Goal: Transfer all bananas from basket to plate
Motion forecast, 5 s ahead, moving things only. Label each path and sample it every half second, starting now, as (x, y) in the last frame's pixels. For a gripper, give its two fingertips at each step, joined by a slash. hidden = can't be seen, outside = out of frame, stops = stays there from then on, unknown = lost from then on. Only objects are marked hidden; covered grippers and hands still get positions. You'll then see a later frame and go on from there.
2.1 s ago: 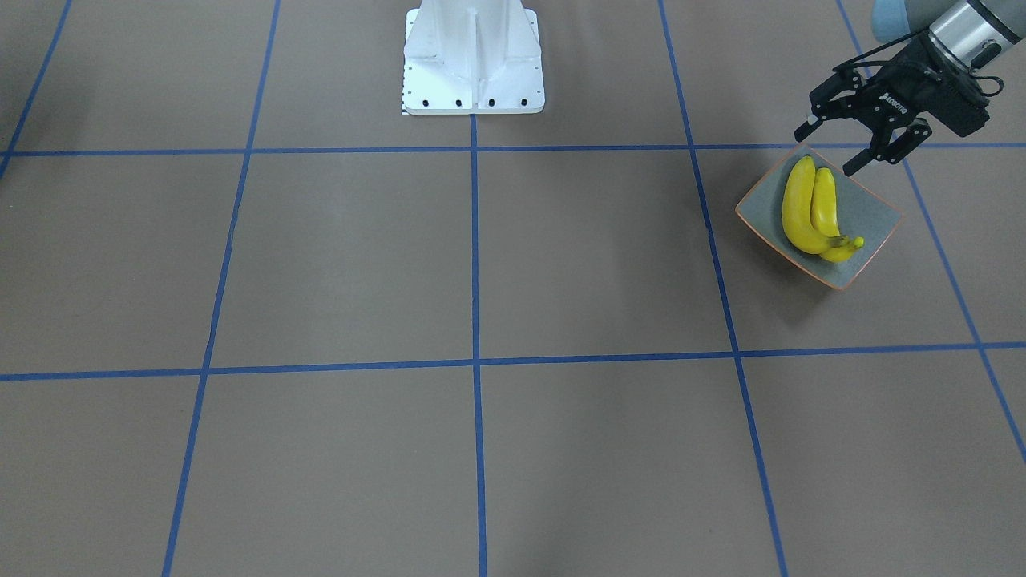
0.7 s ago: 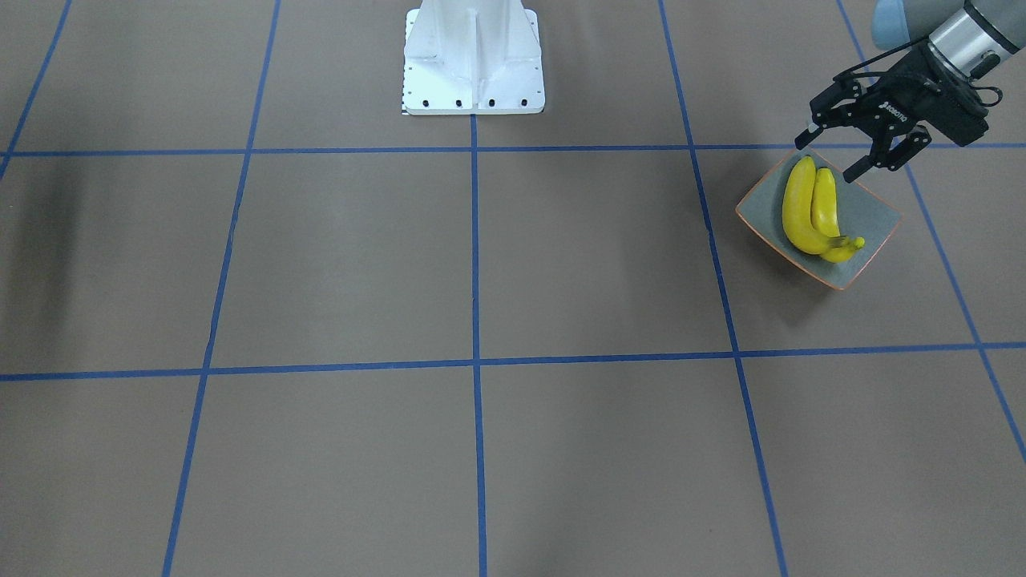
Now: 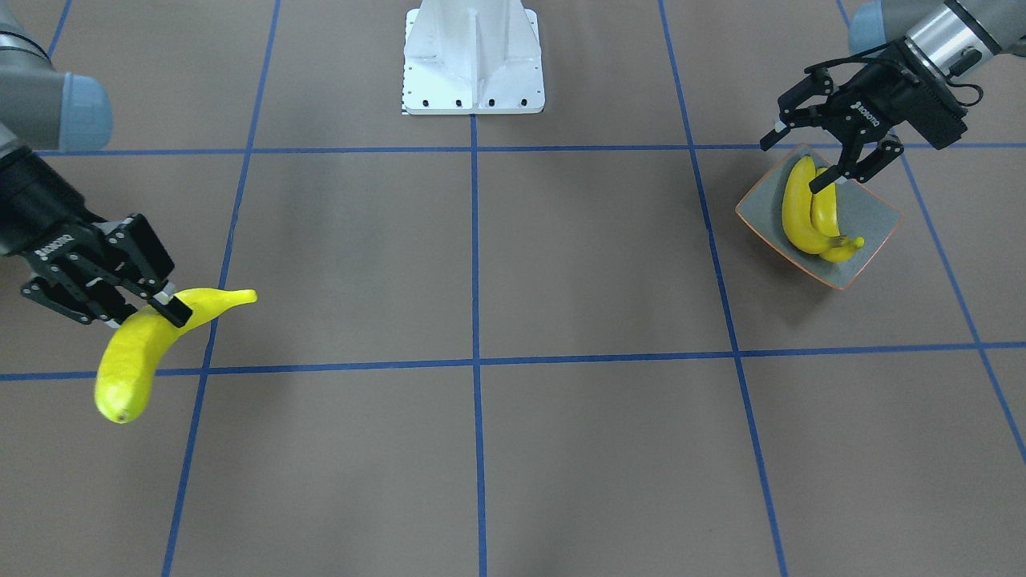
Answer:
slender bright yellow banana: (151, 341) (245, 329) (324, 299) (401, 267) (456, 245) (471, 242) (478, 239) (481, 236) stops
robot's left gripper: (814, 188)/(768, 150) (750, 190)/(706, 147) (681, 199)/(642, 167) (596, 218)/(561, 195) (559, 247)/(522, 230) (543, 261)/(504, 249) (523, 255)/(483, 242) (504, 251)/(468, 239) (499, 253)/(469, 243) stops
robot's right gripper: (158, 319)/(129, 335) (298, 294)/(267, 306) (389, 251)/(356, 259) (428, 233)/(396, 241) (458, 224)/(425, 232) (472, 222)/(440, 230) (476, 221)/(445, 228) (481, 217)/(450, 224) stops

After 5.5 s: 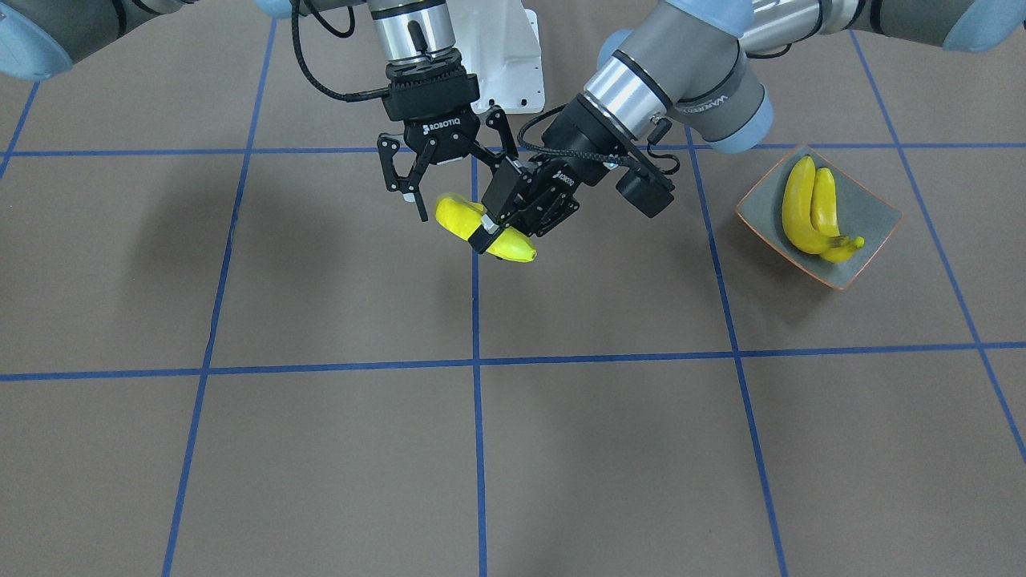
slender bright yellow banana: (486, 229) (545, 221) (604, 213) (667, 206) (723, 202) (775, 199) (804, 197) (797, 197) (790, 197) stops
robot's left gripper: (492, 254)/(472, 247) (514, 259)/(495, 252) (587, 236)/(571, 229) (686, 222)/(667, 221) (740, 207)/(720, 211) (792, 196)/(769, 205) (814, 204)/(790, 215) (825, 204)/(773, 222) (837, 199)/(775, 213) (821, 179)/(756, 186) (811, 173)/(745, 177)
robot's right gripper: (498, 199)/(434, 216) (456, 215)/(380, 237) (321, 260)/(234, 286) (193, 282)/(96, 312) (163, 286)/(64, 318) (162, 289)/(63, 321) (161, 295)/(63, 326) (161, 296)/(62, 327) (160, 299)/(65, 328) (68, 307)/outside outside

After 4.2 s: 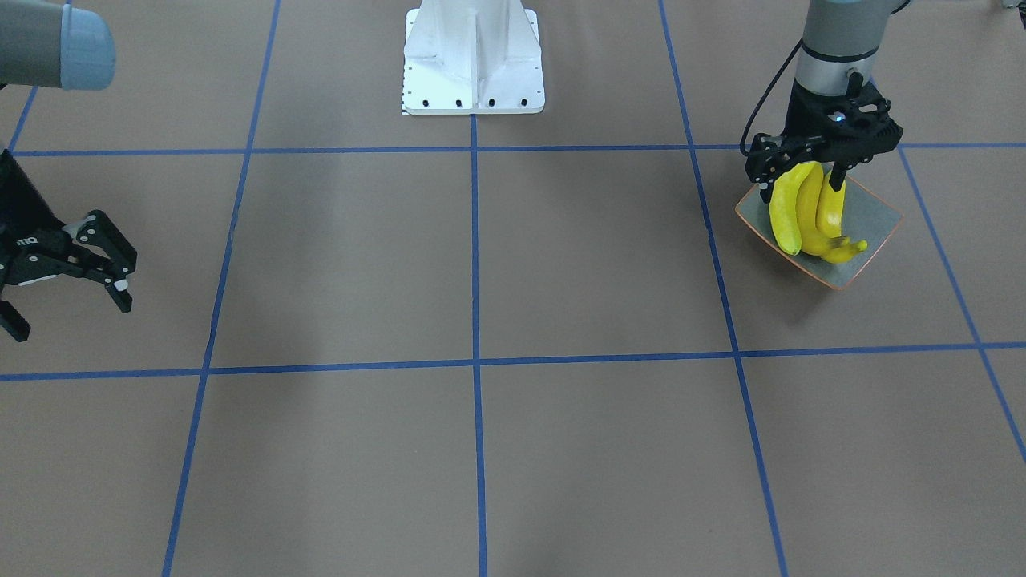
robot's left gripper: (834, 192)/(770, 204) (815, 174)/(750, 179) (808, 174)/(743, 178) stops
robot's right gripper: (139, 303)/(43, 331) (1, 298)/outside outside outside outside outside outside outside outside outside outside

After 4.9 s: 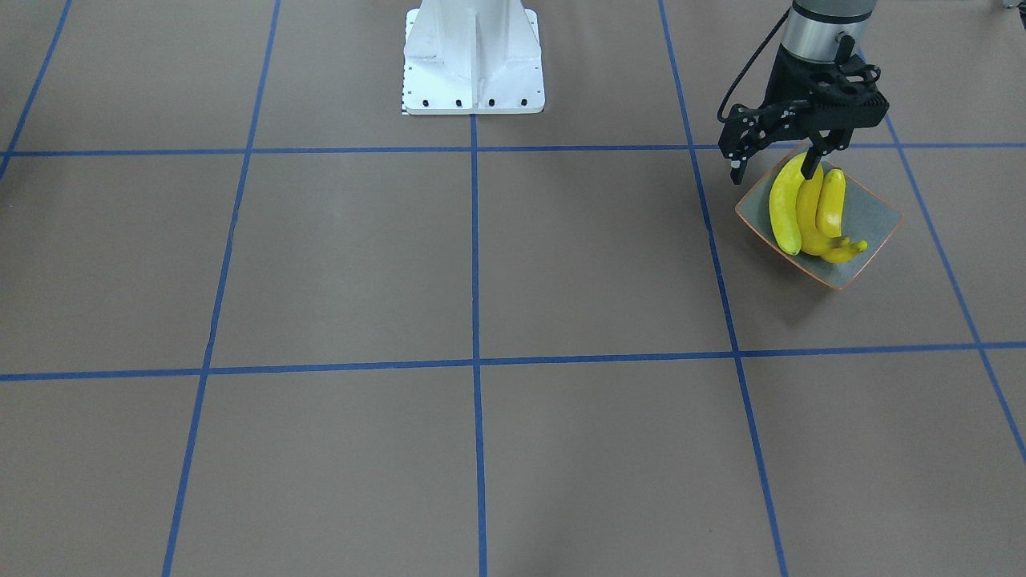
curved golden yellow banana: hidden hidden hidden hidden hidden hidden hidden hidden (284, 256) (363, 198) (427, 156)
robot's left gripper: (803, 178)/(737, 181) (802, 178)/(737, 182) (802, 179)/(737, 183) (802, 179)/(737, 183) (802, 179)/(737, 183) (800, 178)/(735, 182) (790, 180)/(725, 182) (731, 191)/(668, 194) (664, 179)/(599, 169) (601, 150)/(538, 121) (563, 133)/(500, 99)
robot's right gripper: outside outside outside outside outside outside outside (14, 373)/(1, 374) (197, 299)/(184, 303) (309, 229)/(296, 236) (404, 177)/(391, 186)

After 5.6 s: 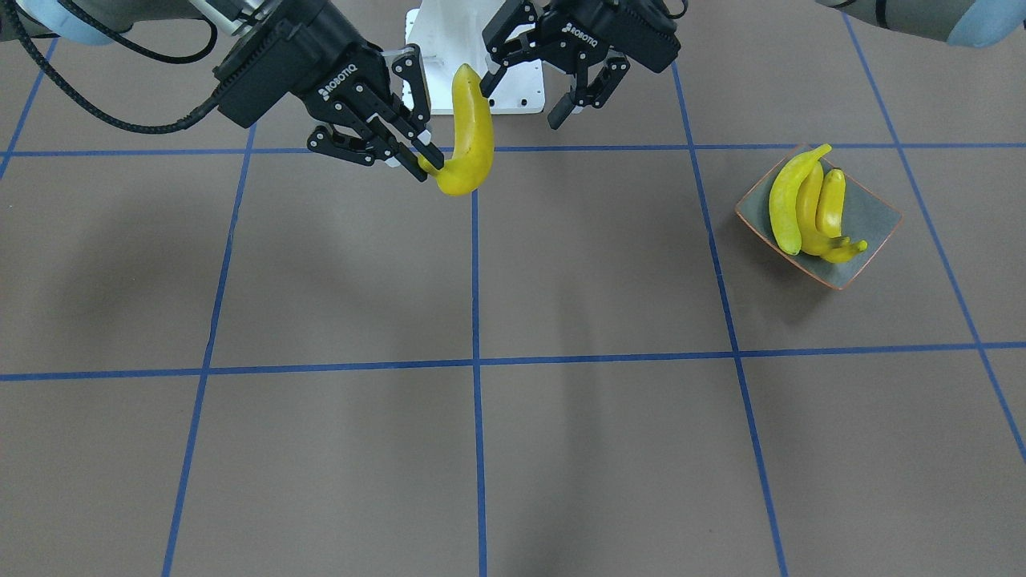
curved golden yellow banana: (470, 136) (475, 133) (481, 131) (486, 128) (490, 128) (504, 134) (520, 142) (537, 150) (605, 158) (693, 166) (753, 176)
robot's left gripper: (546, 125)/(485, 98) (539, 120)/(481, 99) (518, 105)/(460, 81) (512, 104)/(459, 82) (505, 105)/(462, 87) (494, 105)/(470, 95) (495, 106)/(471, 96) (515, 116)/(491, 107) (592, 127)/(570, 122) (705, 149)/(681, 143) (798, 159)/(773, 150)
robot's right gripper: (447, 152)/(435, 162) (453, 144)/(441, 155) (454, 143)/(442, 154) (457, 138)/(444, 150) (460, 134)/(448, 146) (463, 129)/(451, 141) (475, 99)/(428, 151) (431, 139)/(365, 196) (313, 262)/(235, 297) (179, 321)/(95, 354) (76, 345)/outside

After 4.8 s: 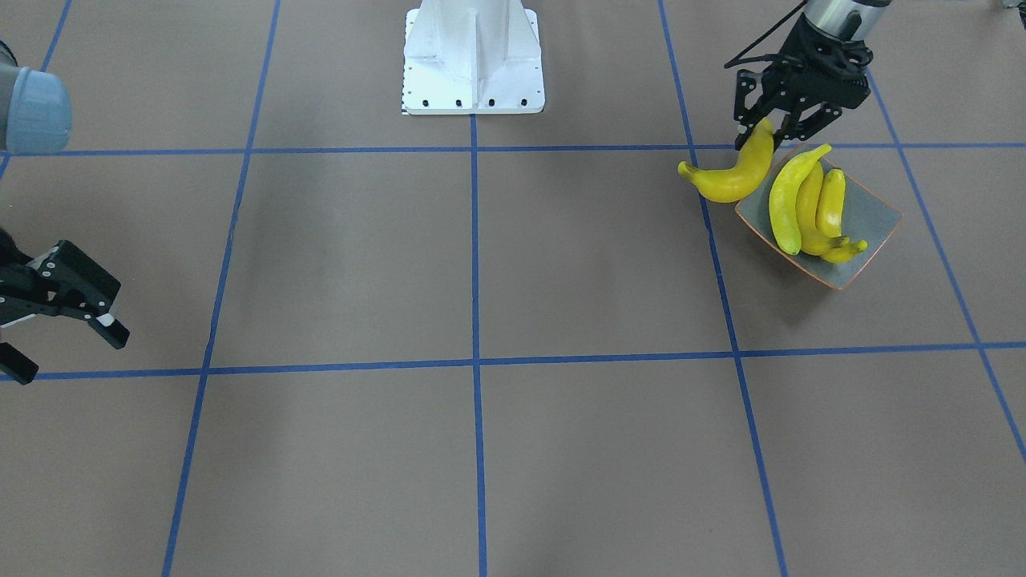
curved golden yellow banana: (739, 170) (769, 183) (800, 196) (825, 207) (830, 207) stops
robot's left gripper: (756, 156)/(731, 148) (838, 165)/(813, 154) (862, 198)/(841, 185) (867, 210)/(845, 197) (887, 215)/(839, 184) (952, 199)/(892, 174) outside/(998, 163) outside outside outside outside
robot's right gripper: (130, 337)/(44, 371) outside outside outside outside outside outside outside outside stops

